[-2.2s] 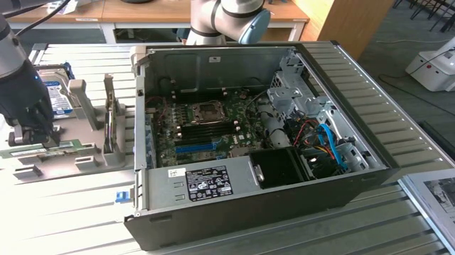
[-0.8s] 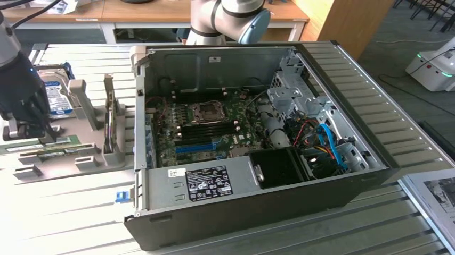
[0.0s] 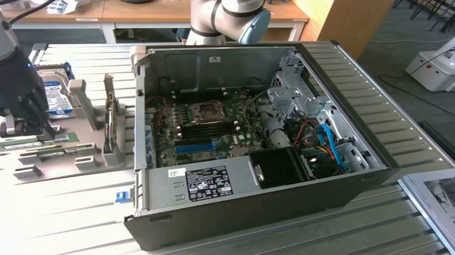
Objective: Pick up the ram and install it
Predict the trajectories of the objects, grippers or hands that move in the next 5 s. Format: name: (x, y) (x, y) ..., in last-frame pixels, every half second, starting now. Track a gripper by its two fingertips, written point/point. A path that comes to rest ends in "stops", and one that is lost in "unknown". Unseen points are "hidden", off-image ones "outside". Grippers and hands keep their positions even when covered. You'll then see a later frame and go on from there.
green RAM stick: (33, 142) (32, 141) (31, 139) (30, 137) (29, 135) (28, 134) (26, 133) (25, 132) (24, 130) stops
black robot gripper: (47, 140)/(47, 137) (46, 139)/(46, 136) (45, 137)/(45, 134) (43, 135)/(43, 132) (42, 133)/(42, 130) (41, 132)/(41, 129) (40, 130)/(40, 128) (39, 129)/(39, 127) (38, 128)/(38, 125) stops

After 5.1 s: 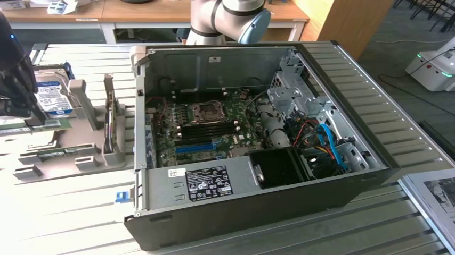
green RAM stick: (22, 127) (21, 126) (20, 125) (18, 123) (17, 121) (16, 120) (14, 118) (13, 116) (11, 115) (9, 113) (8, 111)
black robot gripper: (36, 125)/(36, 123) (35, 124)/(35, 121) (33, 122)/(33, 119) (32, 120)/(32, 118) (31, 119)/(31, 116) (30, 117)/(30, 114) (28, 115)/(28, 112) (27, 113)/(27, 110) (26, 111)/(26, 108) (25, 109)/(25, 106) (23, 107)/(23, 104)

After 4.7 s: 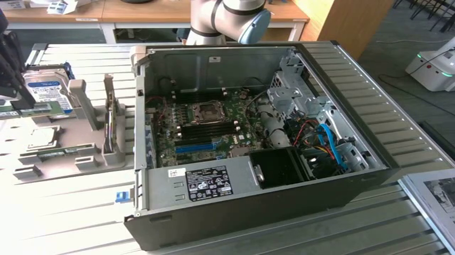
green RAM stick: (9, 112) (7, 110) (5, 109) (4, 108) (6, 107) (9, 106) (12, 106) (15, 105) (18, 105) (21, 104) (25, 104)
black robot gripper: (24, 108)/(24, 106) (23, 106)/(23, 104) (21, 104)/(21, 102) (20, 103)/(20, 100) (23, 102)/(23, 100) (27, 102)/(27, 99) (30, 102)/(30, 99) (33, 101)/(33, 99) (37, 101)/(37, 98) (41, 101)/(41, 98) (44, 100)/(44, 97)

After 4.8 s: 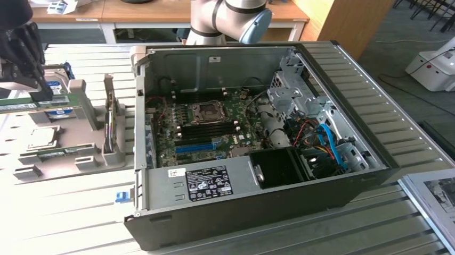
green RAM stick: (23, 104) (26, 103) (30, 103) (33, 102) (36, 102) (40, 102) (44, 101) (48, 101) (51, 100) (55, 100) (58, 100)
black robot gripper: (43, 101)/(43, 98) (46, 100)/(46, 97) (48, 100)/(48, 97) (51, 100)/(51, 97) (53, 99)/(53, 96) (57, 99)/(57, 96) (61, 98)/(61, 96) (65, 98)/(65, 95) (68, 98)/(68, 95) (72, 97)/(72, 94) (75, 97)/(75, 94)

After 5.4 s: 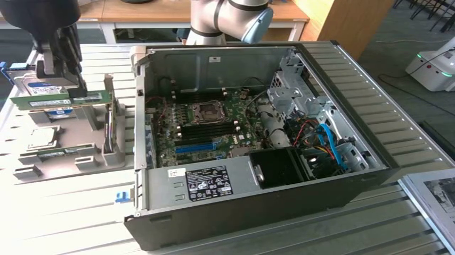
green RAM stick: (61, 100) (64, 99) (68, 99) (72, 98) (77, 98) (81, 98) (85, 98) (89, 97) (93, 97) (98, 97) (103, 96)
black robot gripper: (78, 97)/(78, 94) (82, 97)/(82, 94) (85, 96)/(85, 94) (90, 96)/(90, 93) (94, 96)/(94, 93) (98, 95)/(98, 92) (102, 95)/(102, 92) (106, 95)/(106, 92) (110, 94)/(110, 92) (115, 94)/(115, 91) (120, 94)/(120, 91)

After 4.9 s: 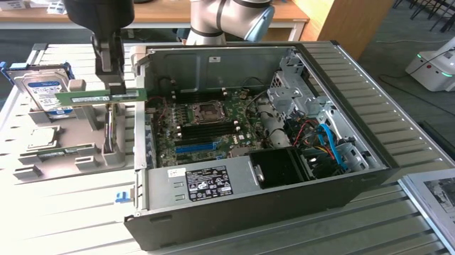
green RAM stick: (102, 96) (106, 96) (111, 96) (115, 96) (120, 95) (127, 95) (134, 94) (142, 93) (150, 92) (158, 91) (166, 91)
black robot gripper: (119, 94)/(119, 91) (123, 94)/(123, 91) (128, 93)/(128, 90) (133, 93)/(133, 90) (138, 92)/(138, 89) (144, 92)/(144, 89) (151, 91)/(151, 89) (159, 91)/(159, 88) (167, 90)/(167, 88) (175, 90)/(175, 87) (183, 89)/(183, 86)

